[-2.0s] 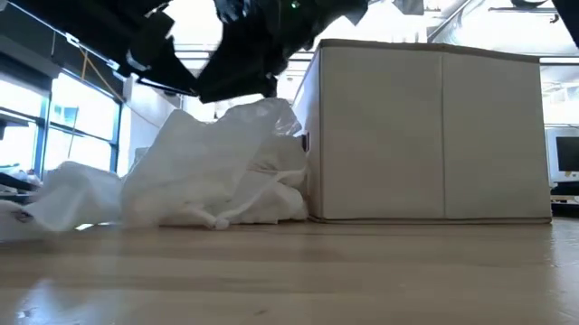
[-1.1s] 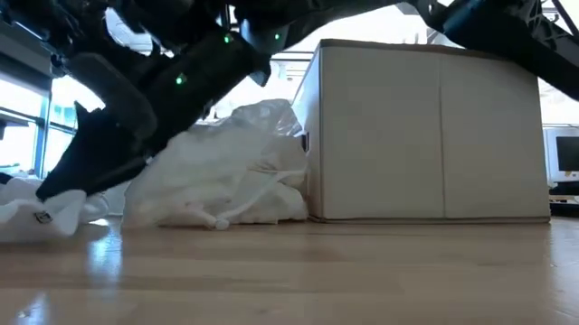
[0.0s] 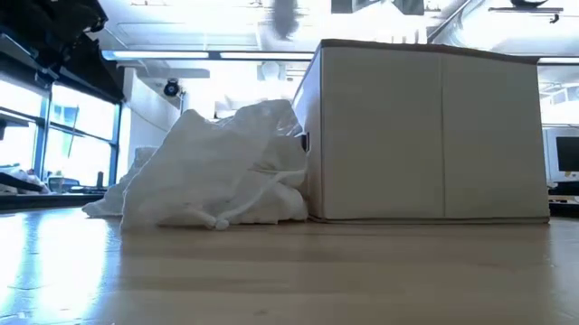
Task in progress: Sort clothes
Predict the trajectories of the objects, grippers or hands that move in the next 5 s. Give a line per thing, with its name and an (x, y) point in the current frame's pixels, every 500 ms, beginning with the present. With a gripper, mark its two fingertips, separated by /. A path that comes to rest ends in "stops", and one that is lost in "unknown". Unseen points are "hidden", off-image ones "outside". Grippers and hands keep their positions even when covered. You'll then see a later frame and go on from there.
white garment with drawstring: (212, 171) (212, 171) (212, 171) (212, 171) (212, 171) (212, 171) (212, 170) (210, 165) (200, 140) (199, 114) (190, 96)
left gripper: (121, 103)/(126, 97) (118, 111)/(123, 105) (117, 116)/(122, 110) (119, 116)/(125, 109) (121, 114)/(128, 107) (129, 108)/(137, 101) (175, 106)/(187, 99) (179, 135)/(206, 129) (153, 80)/(171, 74) (138, 47)/(150, 41) outside
right gripper: outside outside (382, 104)/(393, 104) (375, 75)/(400, 77) (371, 131)/(394, 131) (365, 79)/(390, 82) (304, 14)/(318, 5) outside outside (238, 8)/(252, 28) outside

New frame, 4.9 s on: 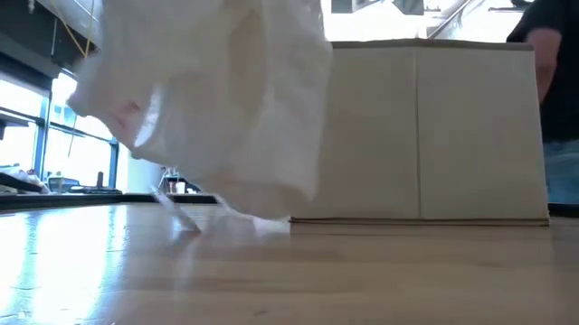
white garment with drawstring: (210, 96) (110, 97) (239, 38) hidden hidden hidden (423, 77) hidden hidden hidden hidden
beige fabric storage box: (417, 133) (417, 133) (417, 133) (417, 133) (417, 133) (418, 132) (421, 130) (421, 130) (425, 130) (428, 130) (431, 129)
left gripper: outside outside (157, 32)/(161, 23) (158, 42)/(162, 31) (158, 52)/(162, 39) (158, 60)/(163, 46) (158, 61)/(163, 47) (159, 64)/(164, 50) (162, 72)/(167, 60) stops
right gripper: outside (204, 14)/(210, 18) outside outside outside (402, 82)/(424, 81) (413, 42)/(429, 36) (386, 85)/(404, 85) (394, 101)/(412, 101) (397, 111)/(416, 111) (401, 121)/(419, 121)

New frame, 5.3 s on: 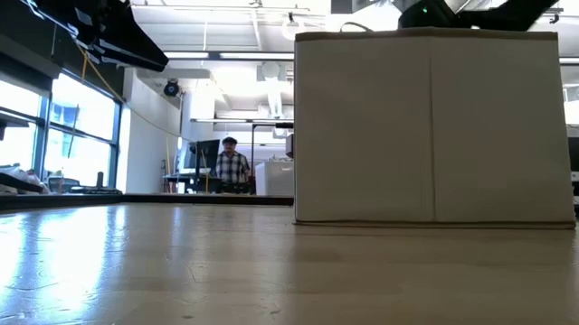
beige fabric storage box: (432, 129) (432, 129) (432, 129) (432, 129) (432, 129) (424, 131) (381, 140) (352, 144) (341, 146) (330, 147) (330, 147)
left gripper: (163, 71)/(168, 60) (163, 71)/(169, 60) (163, 71)/(169, 60) (163, 70)/(169, 59) (163, 68)/(171, 57) (166, 62)/(173, 50) (166, 60)/(174, 49) (165, 60)/(174, 49) (165, 59)/(173, 47) (165, 58)/(173, 45) (160, 61)/(166, 50)
right gripper: (403, 126)/(421, 126) (400, 126)/(418, 126) (398, 126)/(416, 126) (391, 104)/(410, 107) (370, 16)/(378, 30) outside (440, 142)/(449, 146) (369, 141)/(387, 144) (394, 82)/(405, 73) (419, 23)/(422, 3) (450, 15)/(454, 5)

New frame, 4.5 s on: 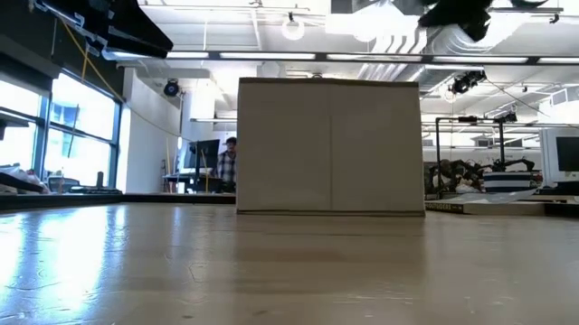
left gripper: (165, 58)/(173, 45) (160, 61)/(166, 50) (155, 64)/(158, 55) (152, 66)/(154, 58) (150, 67)/(151, 59) (149, 70)/(150, 62) stops
right gripper: (419, 23)/(422, 3) (450, 15)/(454, 5) (481, 6)/(486, 8) (482, 23)/(487, 29) (464, 56)/(469, 63) (458, 72)/(461, 80) stops

